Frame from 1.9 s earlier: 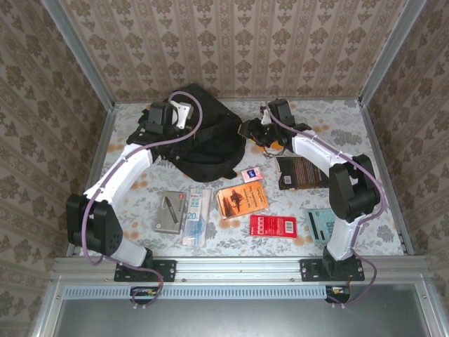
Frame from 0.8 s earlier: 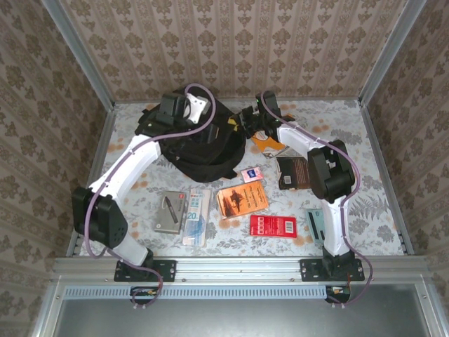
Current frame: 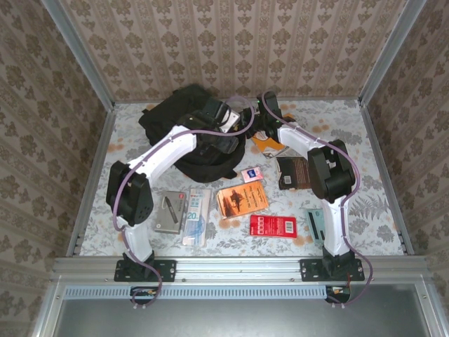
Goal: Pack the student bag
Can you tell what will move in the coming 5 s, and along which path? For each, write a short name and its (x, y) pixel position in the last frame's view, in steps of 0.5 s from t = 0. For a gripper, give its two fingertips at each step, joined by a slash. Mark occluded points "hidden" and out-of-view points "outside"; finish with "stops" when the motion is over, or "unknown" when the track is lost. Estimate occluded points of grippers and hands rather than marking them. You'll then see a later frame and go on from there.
robot's left gripper: (219, 136)/(232, 144) (223, 139)/(224, 139) (206, 115)/(207, 115) (199, 98)/(199, 98) (209, 108)/(210, 108) (211, 115)/(221, 115) (204, 121)/(211, 122) (202, 118)/(203, 118) (204, 119)/(204, 119) (202, 120)/(203, 120) (197, 119)/(198, 119)
robot's right gripper: (230, 122)/(230, 124) (230, 119)/(231, 123) (235, 100)/(243, 114) (218, 145)/(230, 149) (222, 130)/(223, 131) (206, 128)/(206, 128) (206, 126)/(206, 126) (208, 125)/(210, 128) (234, 137)/(245, 141) (242, 170)/(264, 168) (242, 177)/(265, 171)

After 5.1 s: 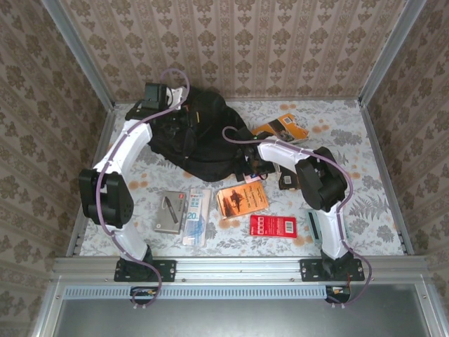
small pink pack: (253, 176) (257, 176) hidden (224, 133) (206, 145) hidden hidden hidden hidden hidden hidden
robot's left gripper: (197, 119)/(198, 119) (198, 117)/(199, 117) (204, 115)/(205, 115) (209, 111)/(209, 111) (206, 109)/(207, 109) (205, 115)/(205, 115) (196, 118)/(196, 118) (194, 116)/(195, 116) stops
robot's right gripper: (243, 178)/(265, 172) (250, 178)/(265, 175) (250, 145)/(267, 145) (215, 127)/(231, 129) (210, 128)/(231, 133) (251, 122)/(273, 130) (271, 182)/(294, 183) (297, 220)/(319, 219) (302, 223)/(315, 222) (305, 224)/(312, 223) (309, 223)/(312, 222)

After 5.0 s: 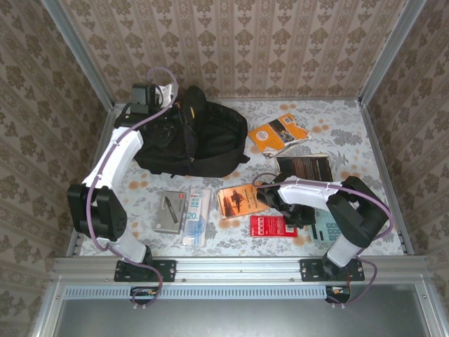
black backpack: (190, 137) (189, 136) (189, 136) (189, 136) (189, 136) (192, 137) (197, 139) stops
teal calculator: (327, 226) (322, 223) (310, 218) (311, 218) (308, 206) (285, 173) (245, 134) (218, 114) (211, 121) (208, 136) (208, 143)
robot's left gripper: (193, 114)/(193, 114) (192, 114)/(193, 113) (192, 113)/(193, 113) (191, 113)/(192, 113) (191, 113)/(192, 112) (194, 111)/(195, 110) (201, 111)/(202, 111) (199, 108)/(200, 108) (198, 103)/(198, 103) stops
robot's right gripper: (309, 223)/(312, 222) (302, 217)/(305, 216) (289, 216)/(297, 214) (293, 218)/(298, 217) (291, 204)/(294, 204) (285, 169)/(288, 169) (244, 115)/(246, 116) (226, 113)/(227, 114) (209, 120)/(210, 121) (192, 125)/(203, 134) (217, 110)/(234, 117)

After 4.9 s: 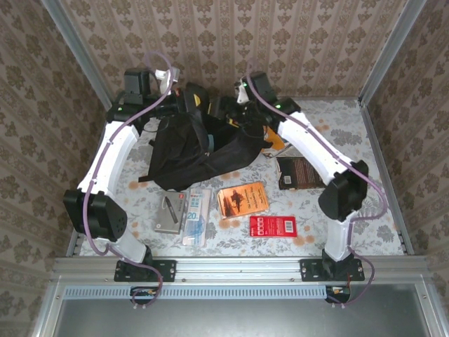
black backpack: (201, 140) (187, 140) (179, 140) (179, 143) (181, 143) (182, 144) (183, 145) (185, 146) (188, 147) stops
flat red box: (273, 226) (273, 226) (273, 226) (273, 226) (266, 225) (255, 219) (254, 213) (260, 193) (265, 173) (258, 139) (233, 117)
robot's left gripper: (198, 101)/(199, 101) (186, 105)/(186, 105) (186, 114)/(187, 114) (188, 116)/(189, 116) (189, 116)/(190, 116) (192, 117)/(192, 117) (193, 118)/(193, 118) (194, 118)/(194, 118) (195, 119)/(196, 119) (203, 122)/(203, 122) (200, 119)/(201, 119)
robot's right gripper: (210, 113)/(227, 121) (245, 137)/(261, 142) (263, 204)/(286, 204) (281, 223)/(300, 239) (278, 220)/(289, 232) (273, 209)/(278, 215) (272, 209)/(274, 211) (275, 203)/(275, 203) (291, 188)/(291, 188) (275, 121)/(275, 121) (246, 108)/(247, 108)

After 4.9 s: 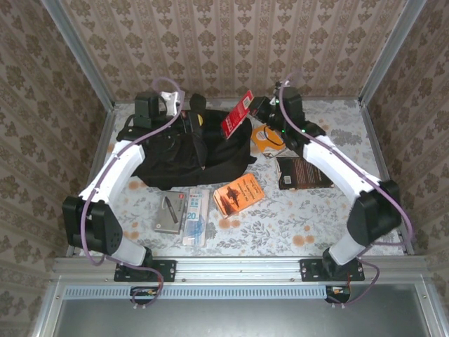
flat red box: (237, 114) (216, 127) hidden hidden hidden hidden hidden hidden hidden hidden hidden
clear plastic ruler set: (196, 218) (196, 218) (196, 218) (196, 218) (196, 218) (196, 218) (196, 218) (196, 218) (191, 216) (182, 215) (176, 214)
gray notebook: (170, 212) (170, 212) (170, 212) (170, 213) (170, 213) (170, 213) (170, 213) (170, 213) (166, 214) (159, 215) (153, 215)
dark pen: (171, 210) (171, 210) (171, 210) (171, 210) (171, 211) (171, 211) (171, 211) (171, 211) (167, 211) (159, 213) (153, 213)
robot's left gripper: (201, 120)/(202, 120) (197, 116)/(198, 115) (195, 115)/(196, 114) (191, 113)/(192, 113) (189, 115)/(190, 115) (188, 115)/(188, 115) (186, 115)/(186, 115) (183, 115)/(183, 115) stops
robot's right gripper: (251, 103)/(252, 103) (227, 116)/(227, 117) (199, 127)/(201, 129) (198, 126)/(212, 134) (209, 144)/(224, 146) (197, 221)/(211, 213) (201, 226)/(218, 220) (201, 217)/(219, 217) (191, 209)/(206, 214) (184, 204)/(190, 207) (178, 205)/(182, 206)

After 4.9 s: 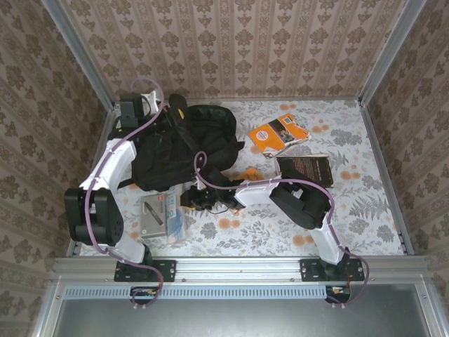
clear plastic ruler set: (176, 213) (178, 214) (182, 213) (214, 193) (228, 180) (232, 180) (232, 181) (234, 181) (236, 180) (233, 175) (233, 173)
robot's left gripper: (182, 115)/(182, 115) (182, 115)/(182, 115) (182, 116)/(183, 115) (182, 116)/(183, 115) (183, 116)/(183, 116) (185, 118)/(185, 117) (189, 119)/(190, 119) (191, 121)/(192, 121) (193, 122)/(193, 121) (194, 123)/(194, 122) (196, 124)/(197, 124)
robot's right gripper: (179, 204)/(183, 206) (178, 208)/(178, 208) (190, 208)/(190, 208) (218, 191)/(218, 191) (236, 174)/(237, 174) (240, 176)/(240, 176) (243, 178)/(243, 178) (245, 178)/(245, 178) (246, 177)/(247, 178) (234, 164)/(241, 172) (235, 167)/(235, 168)

